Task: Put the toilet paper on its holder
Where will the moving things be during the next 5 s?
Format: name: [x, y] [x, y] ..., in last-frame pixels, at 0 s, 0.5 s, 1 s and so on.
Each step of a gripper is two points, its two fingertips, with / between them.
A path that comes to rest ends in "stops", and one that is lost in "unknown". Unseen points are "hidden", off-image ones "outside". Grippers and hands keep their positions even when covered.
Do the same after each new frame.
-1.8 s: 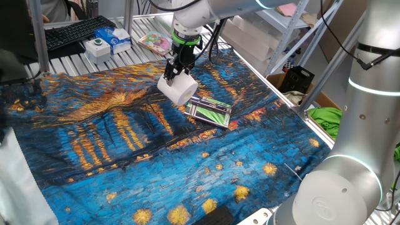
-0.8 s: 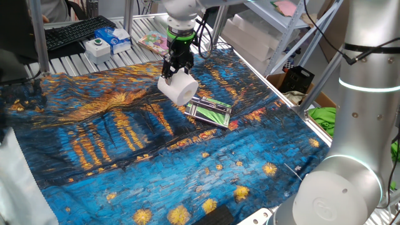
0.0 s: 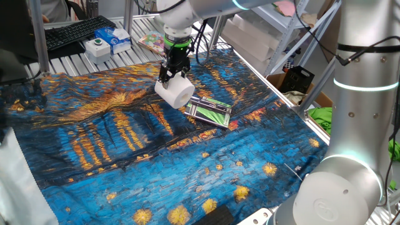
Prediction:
white toilet paper roll: [174, 90] [176, 89] [177, 88] [180, 86] [183, 88] [185, 90] [189, 92] [191, 94] stops
gripper: [166, 88]/[182, 79] [168, 87]/[182, 77] [169, 85]/[183, 76] [173, 84]/[187, 75] [175, 86]/[189, 77] [178, 88]/[191, 79] [182, 90]/[195, 81] [184, 92]/[198, 83] stops

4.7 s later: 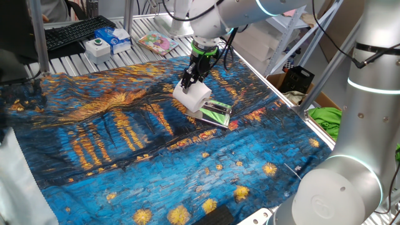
white toilet paper roll: [192, 96] [192, 96] [192, 96] [192, 96] [192, 96] [192, 96] [193, 96] [193, 96] [197, 97] [201, 98] [204, 100]
gripper: [186, 93]/[199, 84] [186, 93]/[199, 84] [185, 93]/[199, 84] [185, 93]/[199, 84] [185, 92]/[199, 84] [185, 93]/[199, 84] [185, 93]/[199, 84] [186, 94]/[200, 85] [190, 95]/[203, 86] [194, 95]/[207, 86] [198, 98]/[211, 89]

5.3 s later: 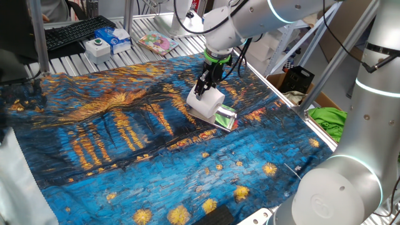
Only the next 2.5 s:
gripper: [199, 99]/[212, 90] [198, 98]/[212, 90] [197, 97]/[214, 88] [197, 91]/[217, 86] [199, 87]/[216, 85] [197, 88]/[211, 85]

